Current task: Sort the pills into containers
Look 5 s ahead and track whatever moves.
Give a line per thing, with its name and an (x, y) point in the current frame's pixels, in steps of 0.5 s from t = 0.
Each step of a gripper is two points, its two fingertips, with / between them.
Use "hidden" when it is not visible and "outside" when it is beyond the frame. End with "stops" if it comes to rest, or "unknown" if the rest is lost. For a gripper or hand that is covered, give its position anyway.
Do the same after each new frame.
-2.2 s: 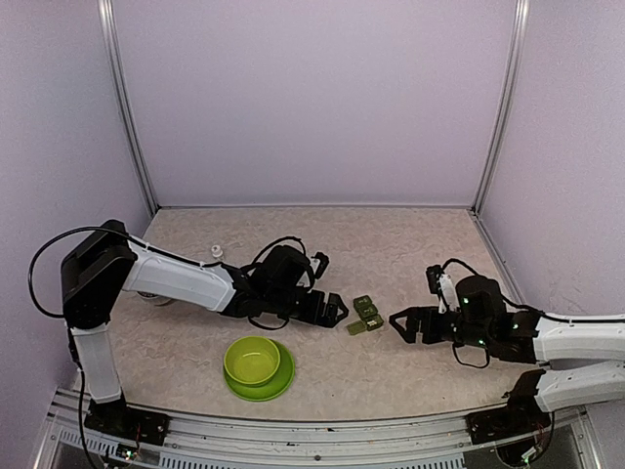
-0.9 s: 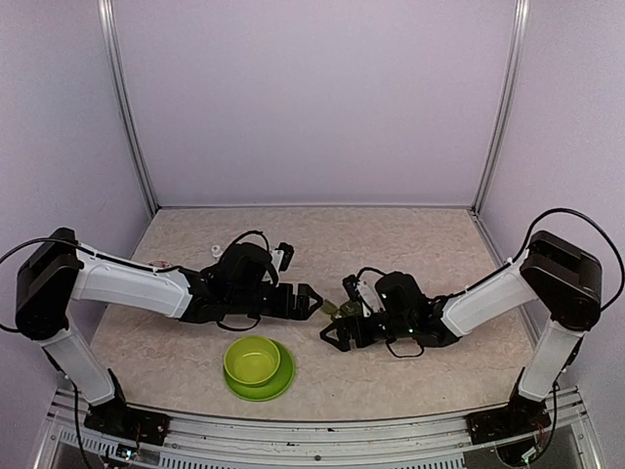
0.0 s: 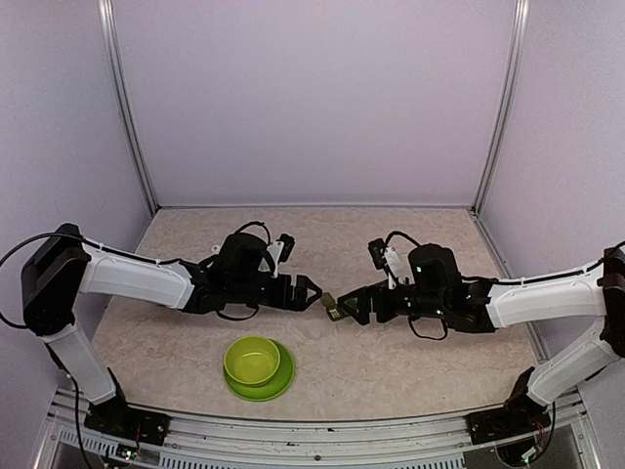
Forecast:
robot's left gripper: (290, 289)/(320, 293) (303, 297)/(329, 295) (307, 301)/(332, 298) (312, 299)/(335, 294) (314, 299)/(336, 295) (320, 295)/(340, 292) (318, 296)/(339, 290) (320, 296)/(341, 289) (329, 290)/(345, 285) (331, 293)/(345, 289) (331, 302)/(345, 299)
robot's right gripper: (339, 301)/(368, 291) (340, 313)/(370, 304) (341, 308)/(366, 301) (345, 301)/(365, 296) (347, 304)/(362, 301) (346, 303)/(360, 301) stops

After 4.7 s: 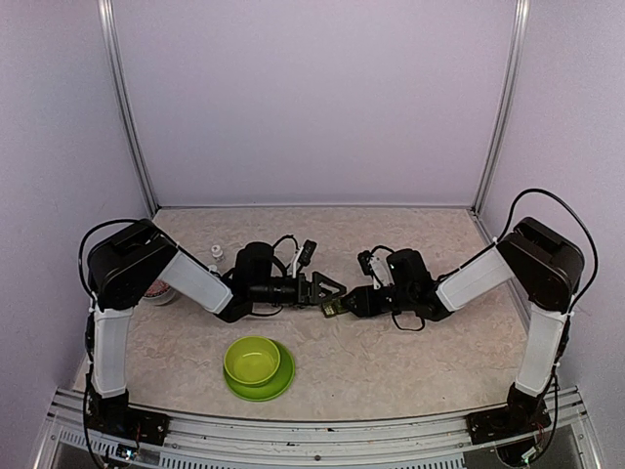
robot's left gripper: (331, 295)/(345, 291) (332, 305)/(346, 301) (332, 308)/(348, 305) (333, 307)/(350, 304) (333, 307)/(351, 305) (325, 298)/(344, 294) (310, 297)/(330, 293) (275, 266)/(297, 262) (251, 270)/(275, 266) stops
robot's right gripper: (343, 302)/(356, 300) (343, 302)/(356, 300) (343, 302)/(356, 300) (342, 301)/(355, 299) (341, 300)/(354, 298) (341, 300)/(354, 298) (348, 308)/(369, 302) (336, 330)/(363, 317) (319, 313)/(348, 306) (323, 322)/(354, 311) (346, 327)/(368, 315)

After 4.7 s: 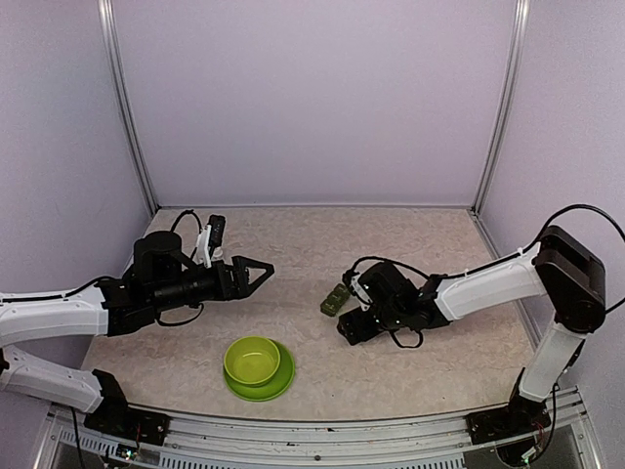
green three-compartment pill organizer: (336, 299) (332, 294) (329, 290) (325, 285) (323, 279) hidden hidden hidden hidden hidden (321, 272)
robot's left gripper: (248, 272)/(272, 268) (250, 273)/(274, 270) (248, 271)/(272, 268) (246, 273)/(270, 269) (245, 272)/(269, 269) (243, 273)/(267, 270) (243, 273)/(266, 270) (241, 272)/(264, 269) (241, 272)/(264, 269) (231, 271)/(256, 268) (214, 266)/(243, 268)
robot's right gripper: (339, 328)/(367, 315) (339, 323)/(357, 313) (324, 309)/(339, 303) (319, 297)/(333, 294) (312, 289)/(330, 288) (308, 286)/(325, 287) (294, 291)/(310, 290) (291, 288)/(307, 287) (290, 285)/(307, 284) (285, 303)/(317, 291) (341, 260)/(379, 247)

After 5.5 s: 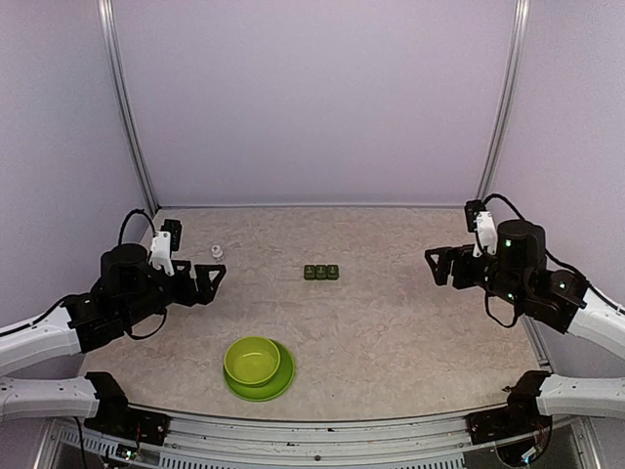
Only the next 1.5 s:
robot's left gripper: (190, 263)/(223, 267) (145, 254)/(175, 247) (139, 258)/(169, 250) (138, 259)/(169, 251)
robot's right gripper: (427, 253)/(463, 249) (477, 250)/(509, 258) (487, 251)/(518, 258) (475, 257)/(507, 259)

